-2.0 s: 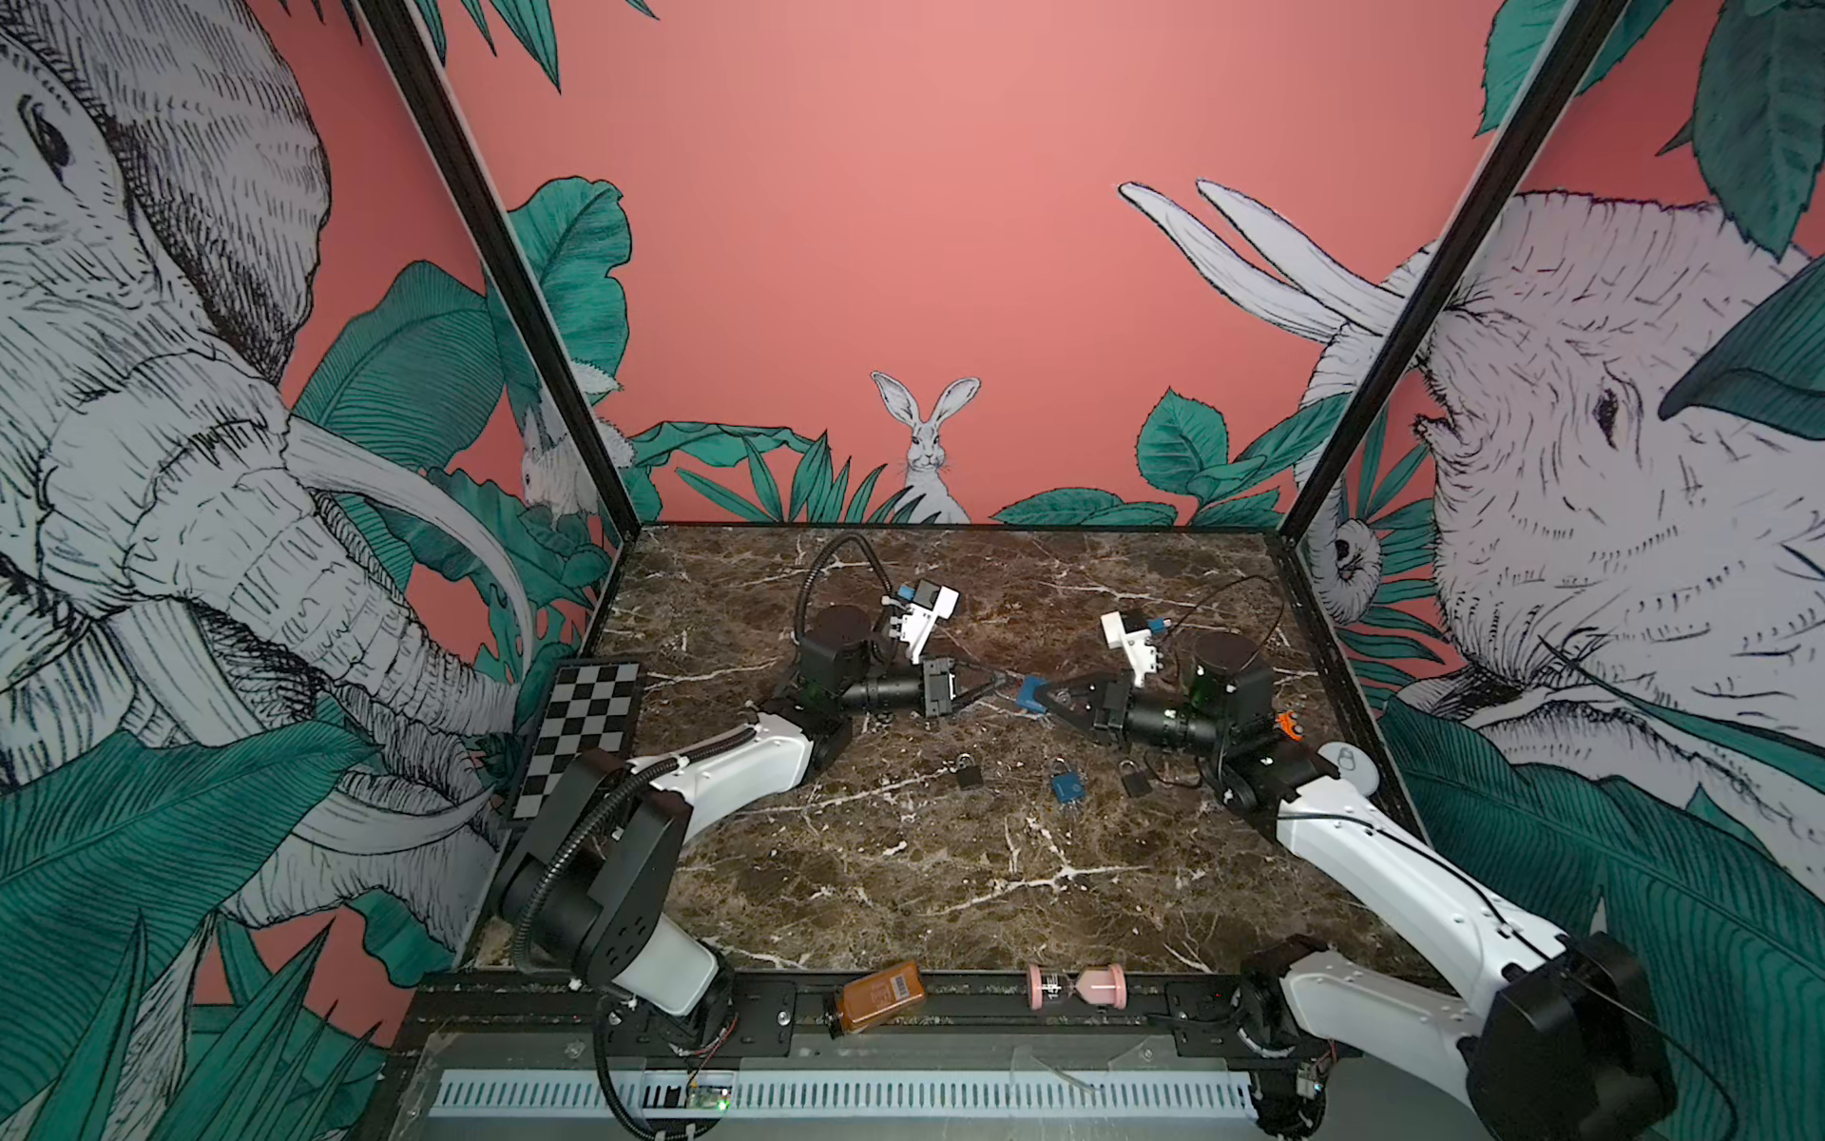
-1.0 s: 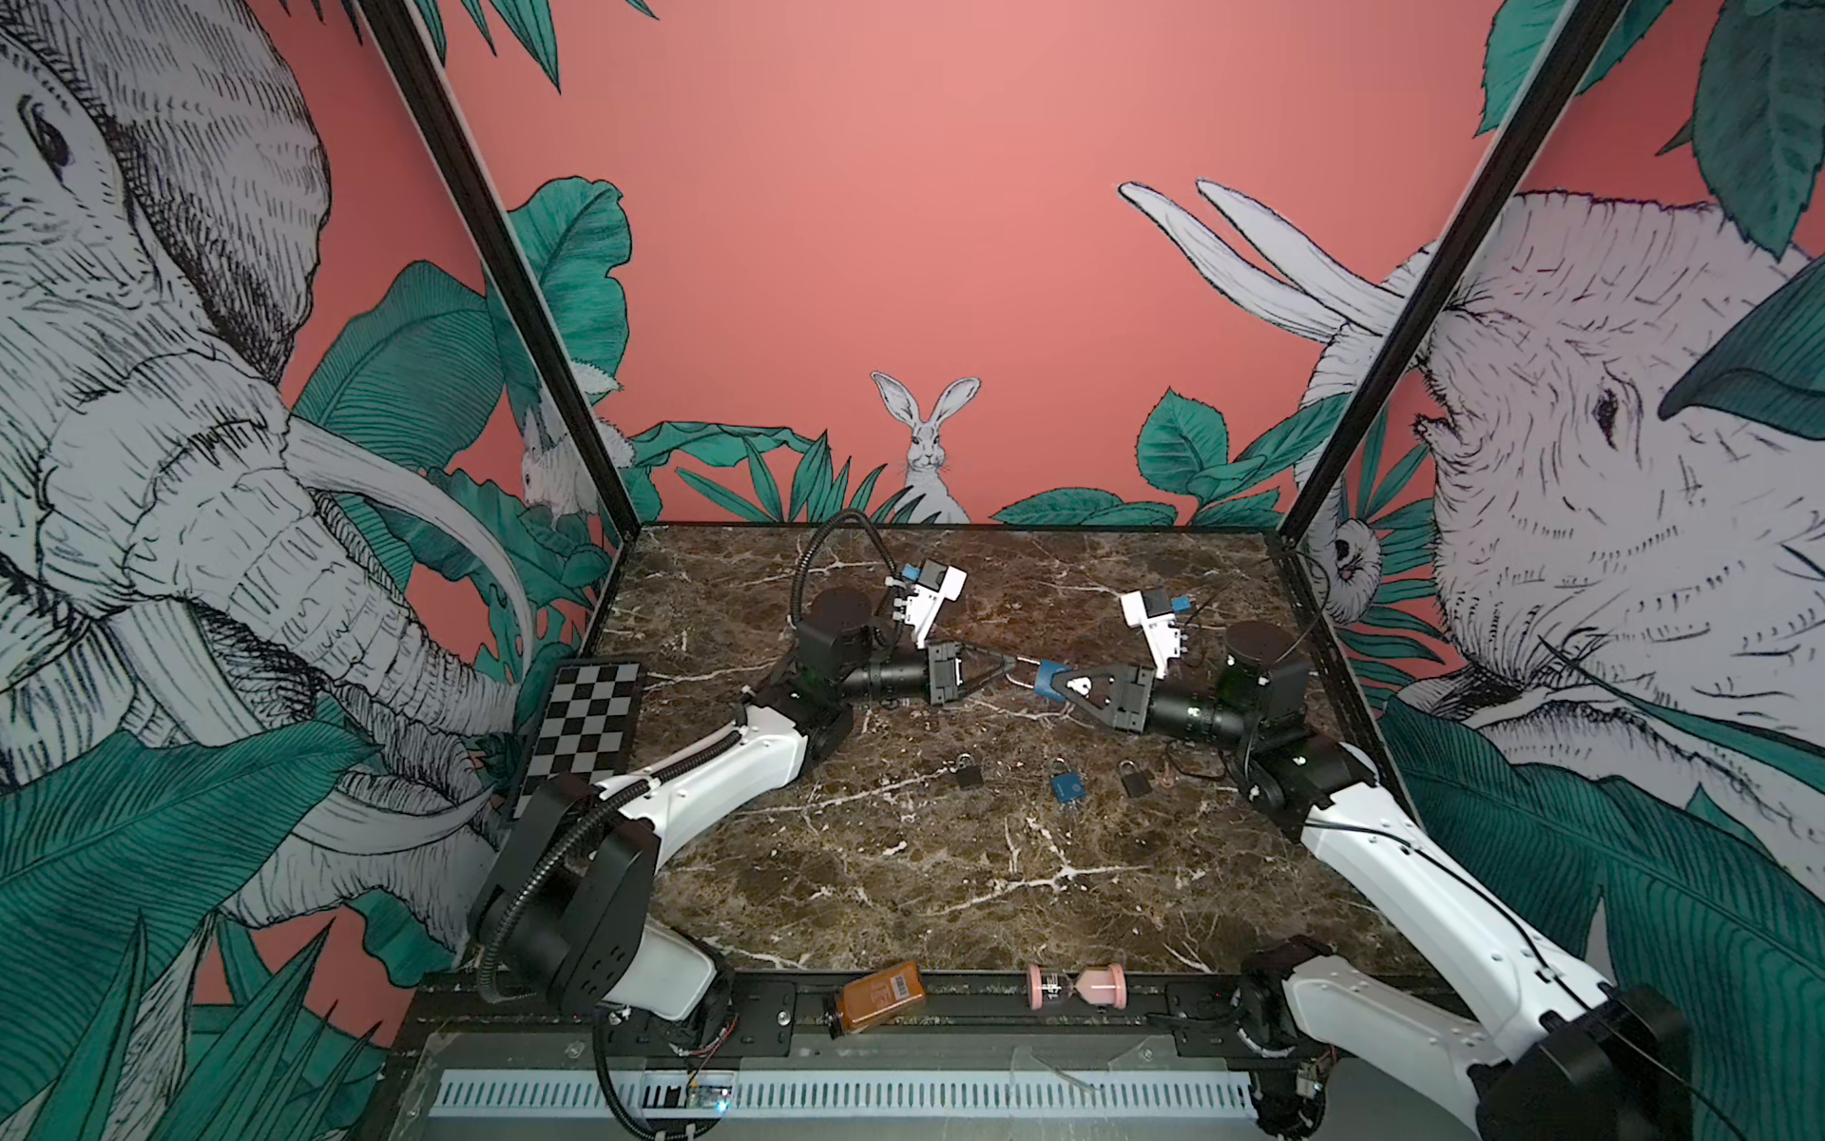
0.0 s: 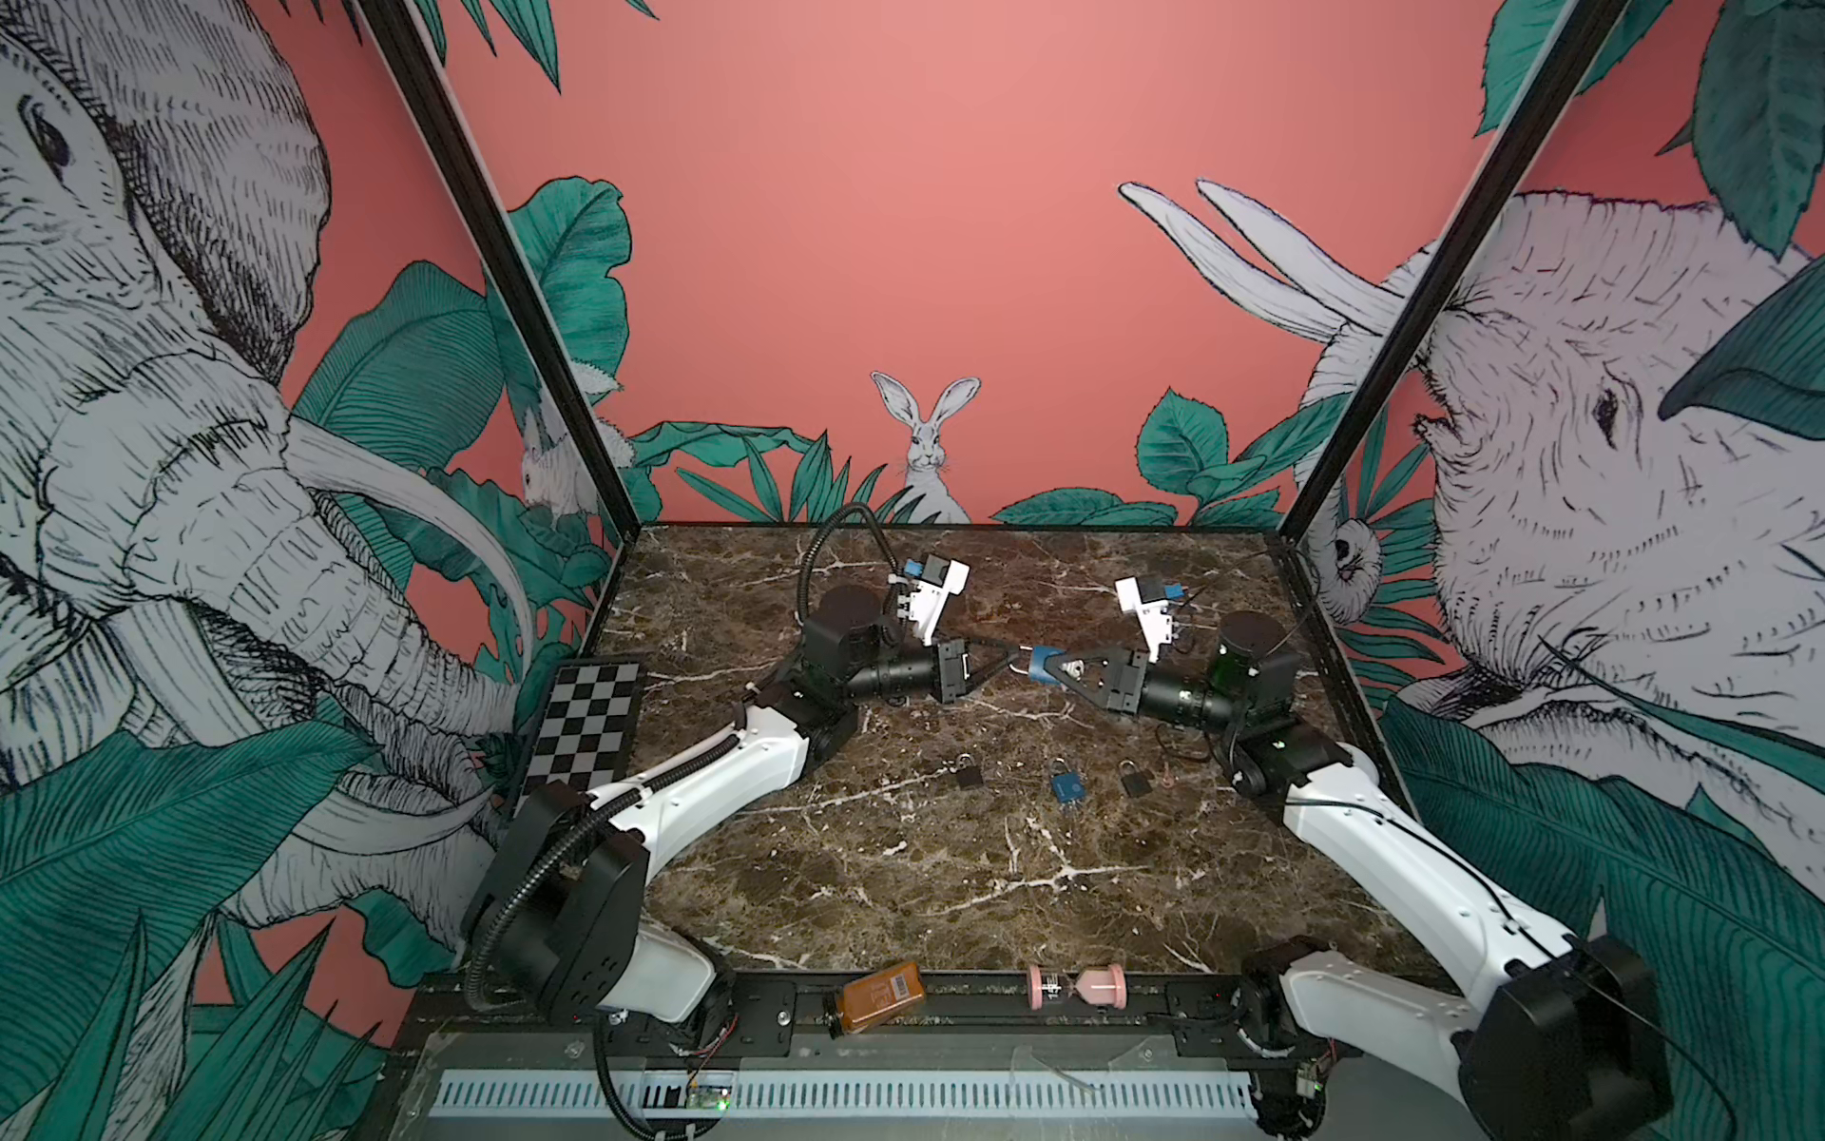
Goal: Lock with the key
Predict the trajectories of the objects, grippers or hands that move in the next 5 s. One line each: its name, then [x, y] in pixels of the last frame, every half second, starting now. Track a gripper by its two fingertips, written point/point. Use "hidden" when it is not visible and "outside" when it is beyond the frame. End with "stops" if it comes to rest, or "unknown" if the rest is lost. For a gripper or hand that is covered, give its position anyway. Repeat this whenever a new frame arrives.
robot's right gripper: [1042, 669]/[1043, 669] [1042, 681]/[1043, 681] [1049, 687]/[1050, 687] [1056, 686]/[1057, 685] [1051, 687]/[1052, 687] [1052, 685]/[1053, 685] [1050, 683]/[1051, 682] [1052, 684]/[1053, 683] [1079, 679]/[1088, 676] stops

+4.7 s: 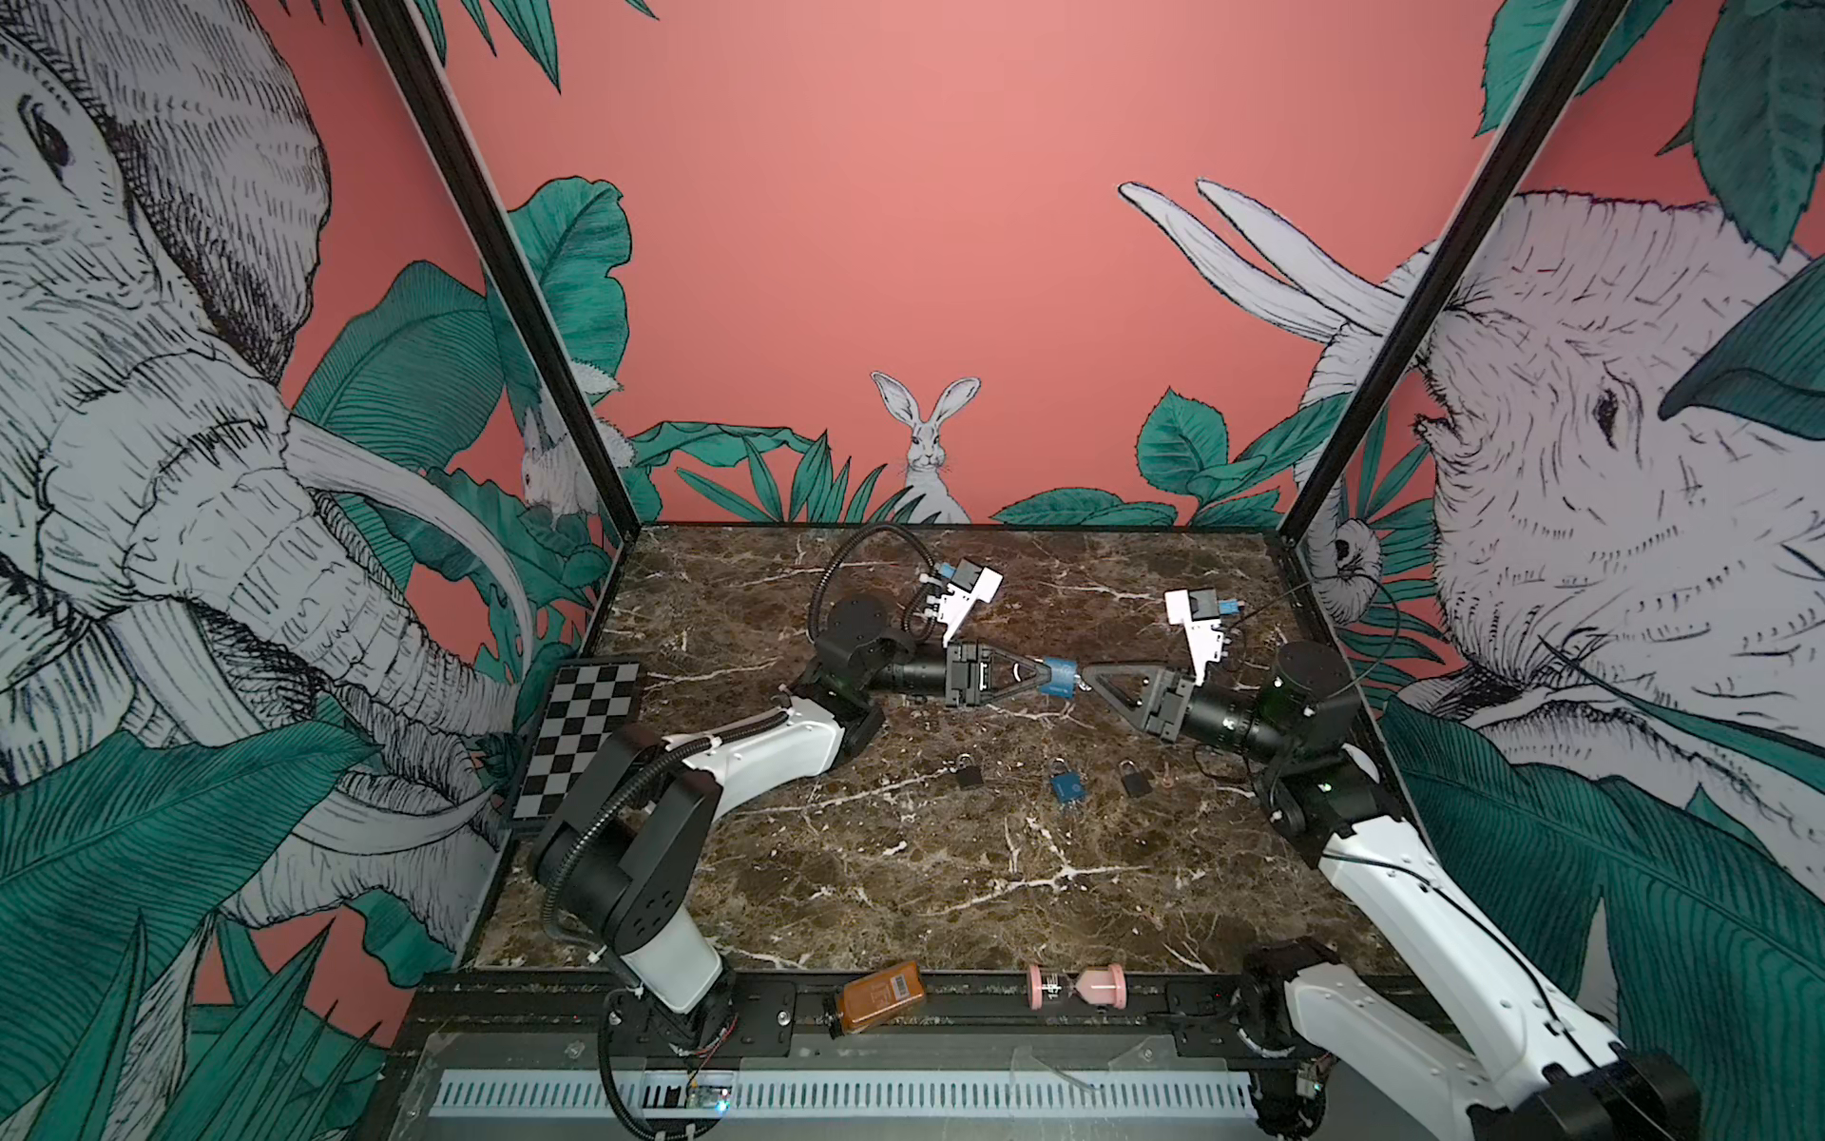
blue padlock: [1055, 676] [1055, 676] [1056, 677] [1058, 679] [1054, 681] [1034, 675] [995, 662] [949, 672] [908, 679] [900, 696] [906, 717]
small silver key: [1086, 682] [1086, 682] [1085, 684] [1084, 687] [1080, 692] [1074, 697] [1059, 707] [1000, 735] hidden hidden hidden
robot's left gripper: [1048, 673]/[1048, 674] [1049, 671]/[1049, 673] [1049, 672]/[1050, 673] [1051, 671]/[1051, 672] [1046, 674]/[1046, 675] [1031, 668]/[1031, 670] [989, 657]/[993, 657] [930, 670]/[936, 671] [890, 675]/[898, 675] [890, 691]/[897, 691] [898, 710]/[906, 711]
robot's right gripper: [1083, 676]/[1086, 674] [1082, 679]/[1083, 678] [1082, 679]/[1082, 679] [1082, 682]/[1082, 682] [1082, 690]/[1082, 690] [1082, 695]/[1082, 695] [1085, 699]/[1085, 699] [1000, 744]/[1000, 744] [935, 750]/[935, 750] [938, 763]/[938, 763] [939, 770]/[942, 771]

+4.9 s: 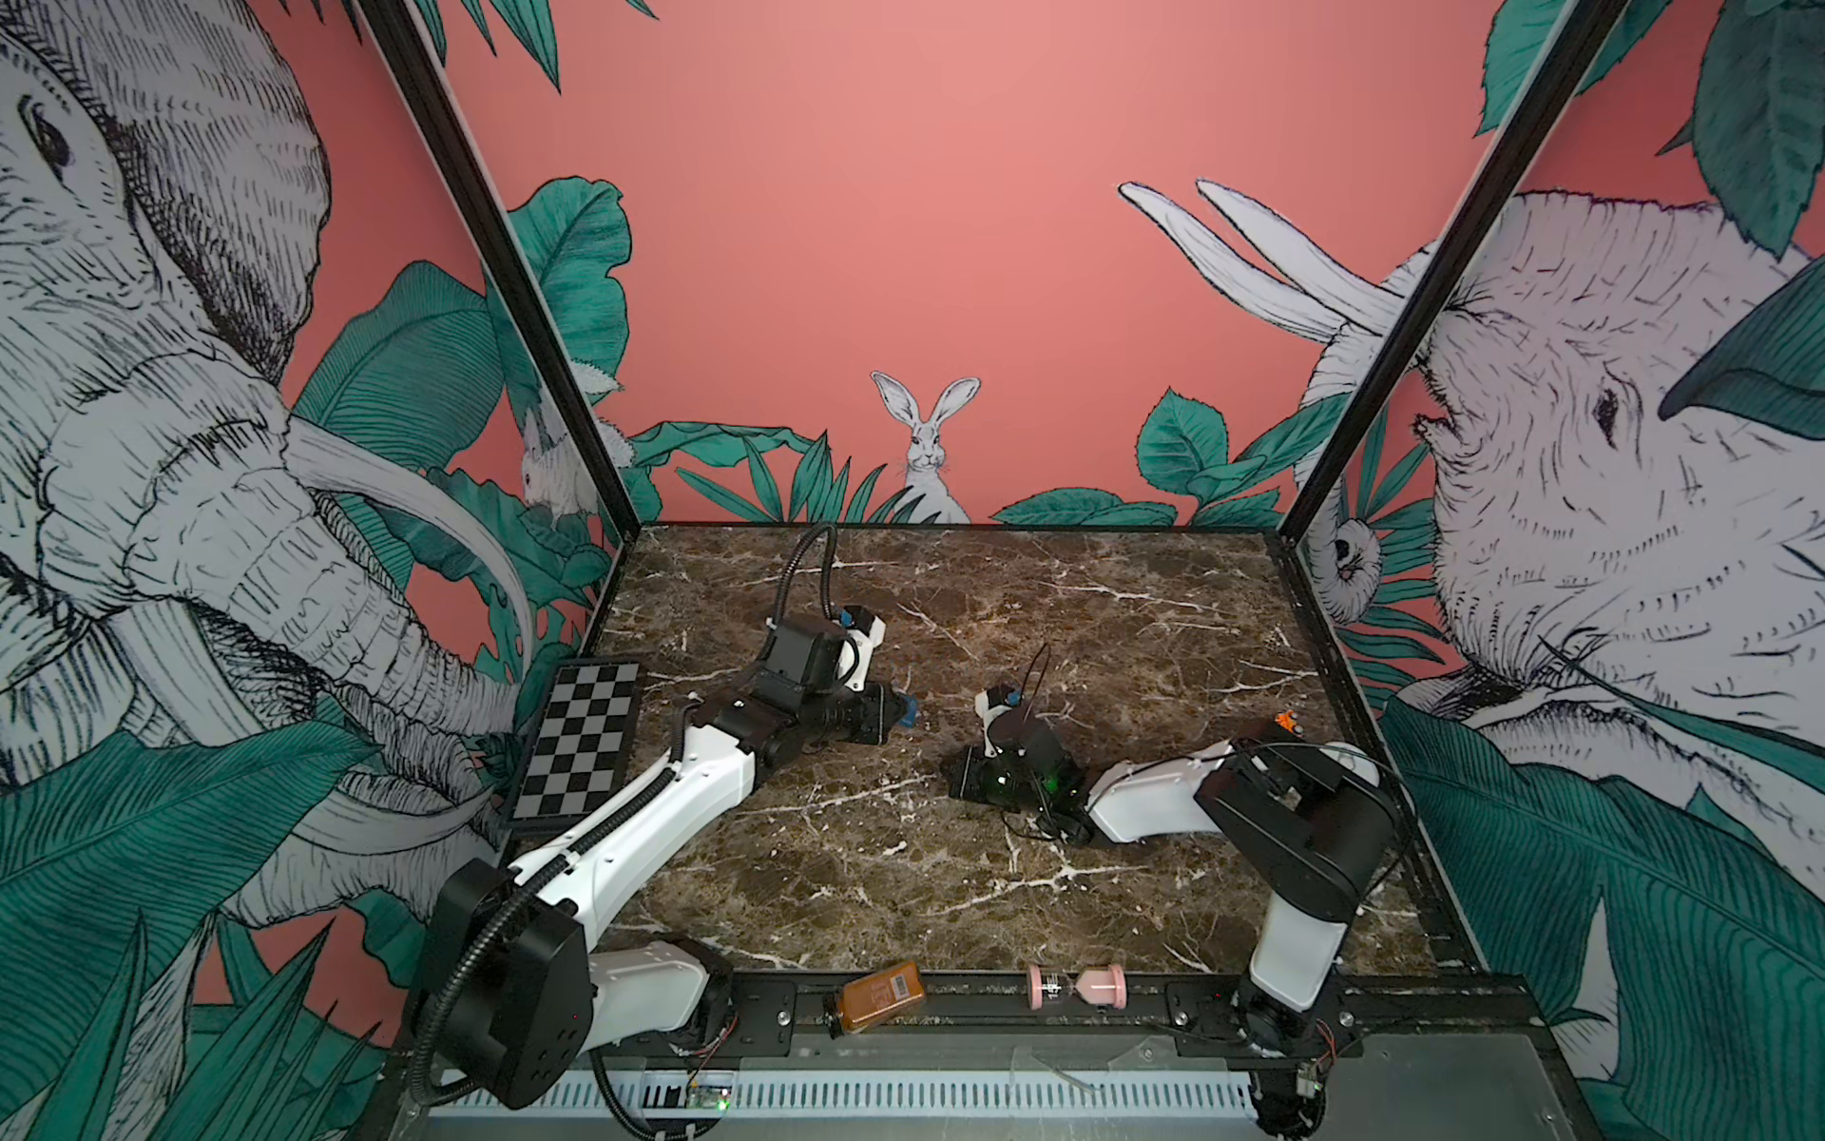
blue padlock: [907, 710] [904, 745] [910, 804] stops
robot's left gripper: [897, 708]/[904, 708] [897, 741]/[904, 742] [908, 795]/[914, 797] [922, 791]/[928, 792] [902, 786]/[926, 795] [888, 712]/[934, 734] [859, 682]/[922, 705] [775, 669]/[847, 683] [674, 709]/[745, 702] [695, 673]/[762, 674] [700, 675]/[766, 676]
robot's right gripper: [940, 769]/[941, 769] [941, 767]/[952, 769] [969, 733]/[981, 732] [971, 736]/[983, 736] [976, 731]/[987, 731] [985, 727]/[997, 727] [1048, 736]/[1082, 731] [1129, 735]/[1204, 732] [1143, 724]/[1222, 716] [1173, 715]/[1255, 713] [1188, 706]/[1259, 713]

